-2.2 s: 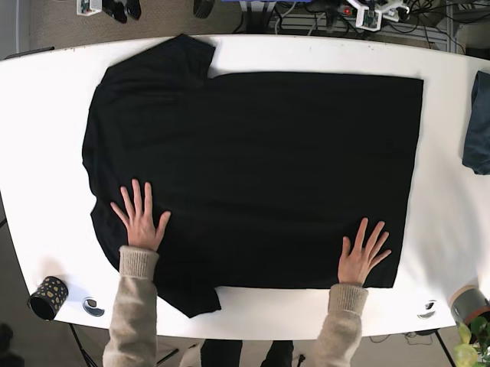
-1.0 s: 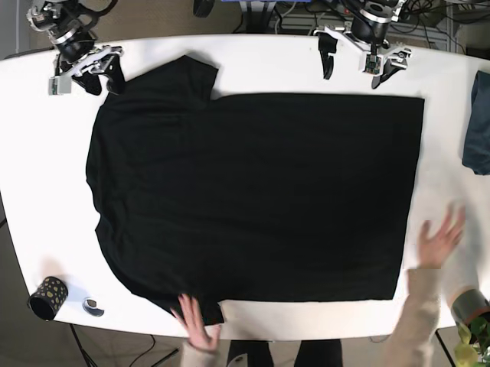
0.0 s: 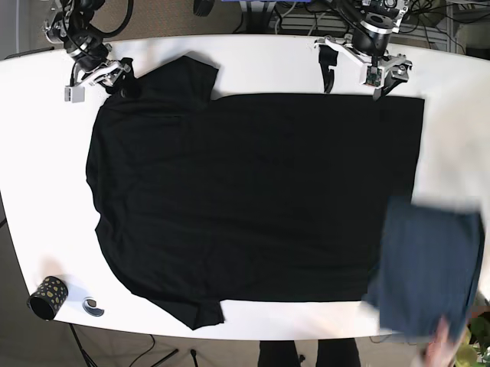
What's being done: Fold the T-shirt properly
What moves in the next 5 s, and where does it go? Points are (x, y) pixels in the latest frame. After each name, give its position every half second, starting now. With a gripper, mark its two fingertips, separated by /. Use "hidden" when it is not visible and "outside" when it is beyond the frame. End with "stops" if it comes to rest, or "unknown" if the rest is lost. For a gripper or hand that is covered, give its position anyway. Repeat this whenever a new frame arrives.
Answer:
black T-shirt: (246, 193) (246, 193) (246, 193) (246, 193) (246, 193) (246, 193) (244, 186) (240, 159) (249, 140) (249, 154) (249, 168)
robot's left gripper: (374, 96)/(330, 87) (375, 102)/(332, 94) (431, 108)/(394, 111) (427, 91)/(393, 94) (425, 103)/(393, 109) (404, 115)/(403, 115) (407, 101)/(407, 101) (406, 74)/(406, 74) (416, 68)/(416, 68) (426, 119)/(426, 119) (414, 135)/(414, 135)
robot's right gripper: (133, 96)/(118, 91) (126, 99)/(124, 99) (126, 99)/(125, 98) (126, 99)/(125, 98) (126, 99)/(125, 98) (126, 99)/(125, 98) (112, 94)/(111, 94) (115, 55)/(115, 54) (113, 61)/(113, 61) (112, 102)/(111, 102) (114, 133)/(114, 133)

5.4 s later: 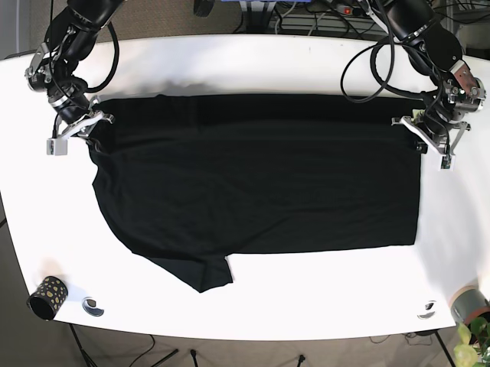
robot's left gripper: (417, 149)/(416, 149) (406, 158)/(406, 158) (406, 166)/(389, 163) (417, 179)/(389, 174) (414, 157)/(387, 150) (407, 159)/(379, 148) (393, 139)/(366, 128) (395, 139)/(368, 128) (395, 140)/(368, 129) (395, 140)/(372, 130) (395, 140)/(373, 130)
robot's right gripper: (106, 151)/(106, 151) (117, 161)/(116, 161) (112, 168)/(94, 159) (120, 150)/(95, 145) (124, 134)/(96, 130) (129, 142)/(95, 144) (147, 125)/(119, 122) (168, 134)/(142, 133) (144, 154)/(141, 154) (151, 167)/(124, 167) (159, 154)/(132, 153)

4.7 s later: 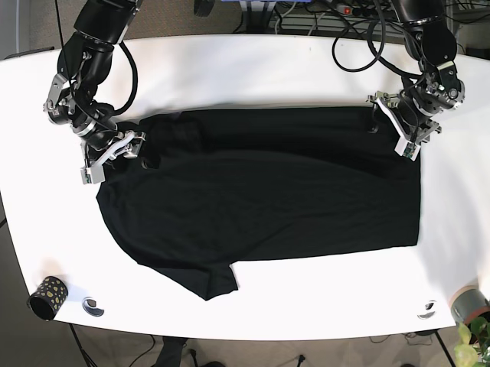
robot's right gripper: (152, 166)/(125, 166) (162, 160)/(144, 159) (152, 177)/(150, 177) (164, 196)/(135, 198) (159, 162)/(136, 168) (164, 143)/(153, 145) (173, 194)/(162, 195) (154, 185)/(144, 187) (157, 172)/(147, 173) (154, 202)/(145, 202) (144, 198)/(133, 200)

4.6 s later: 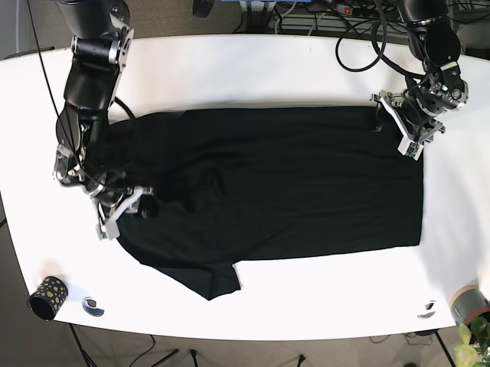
black T-shirt: (252, 188) (254, 188) (254, 188) (254, 188) (254, 188) (254, 188) (254, 188) (254, 188) (254, 188) (254, 188) (257, 173)
robot's left gripper: (399, 139)/(377, 129) (402, 139)/(379, 129) (402, 139)/(379, 130) (401, 139)/(379, 129) (401, 139)/(379, 129) (403, 144)/(381, 134) (408, 160)/(385, 151) (430, 153)/(400, 147) (430, 141)/(400, 136) (432, 130)/(403, 126) (412, 132)/(410, 132)
robot's right gripper: (153, 215)/(143, 215) (143, 186)/(132, 189) (151, 170)/(140, 172) (150, 200)/(140, 200) (137, 229)/(128, 228) (109, 188)/(84, 190) (101, 147)/(69, 146) (107, 145)/(87, 140) (105, 143)/(92, 139) (105, 143)/(92, 139) (100, 139)/(98, 138)

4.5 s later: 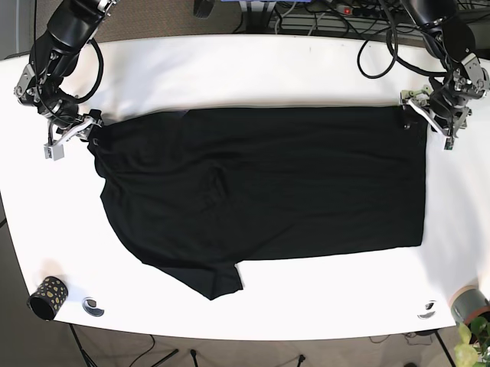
black T-shirt: (254, 188) (257, 173) (261, 158) (263, 143) (264, 135) stops
robot's left gripper: (432, 130)/(403, 126) (412, 132)/(410, 132) (424, 115)/(423, 114) (428, 88)/(427, 88) (440, 101)/(416, 93) (430, 153)/(406, 143) (420, 189)/(395, 181) (416, 196)/(391, 191) (416, 191)/(391, 186) (415, 187)/(391, 184) (445, 195)/(413, 200)
robot's right gripper: (105, 143)/(92, 139) (100, 139)/(98, 138) (99, 116)/(96, 116) (107, 75)/(104, 75) (114, 73)/(83, 73) (97, 119)/(61, 121) (126, 174)/(89, 180) (156, 203)/(121, 212) (151, 207)/(128, 212) (160, 213)/(141, 216) (155, 215)/(152, 215)

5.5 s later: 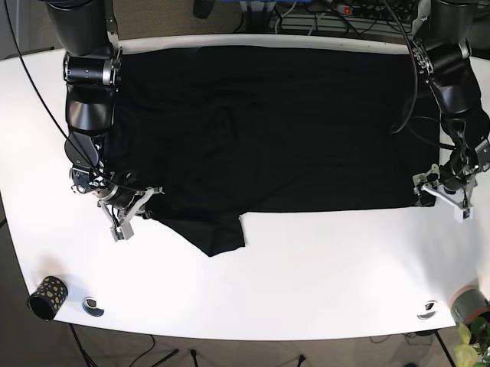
black T-shirt: (264, 135) (264, 135) (264, 136) (265, 140) (263, 135) (260, 121) (259, 107) (258, 104) stops
robot's left gripper: (448, 198)/(419, 205) (440, 203)/(415, 208) (427, 205)/(427, 205) (433, 218)/(432, 218) (433, 214)/(432, 214) (438, 190)/(437, 190) (437, 158)/(437, 158) (442, 136)/(427, 133) (446, 162)/(419, 153) (419, 143)/(393, 135) (423, 138)/(397, 129)
robot's right gripper: (154, 215)/(152, 215) (155, 214)/(152, 215) (154, 215)/(152, 216) (132, 230)/(130, 231) (115, 215)/(112, 215) (100, 182)/(97, 183) (103, 136)/(100, 137) (117, 116)/(94, 120) (118, 142)/(86, 147) (144, 160)/(118, 161) (151, 156)/(135, 158)

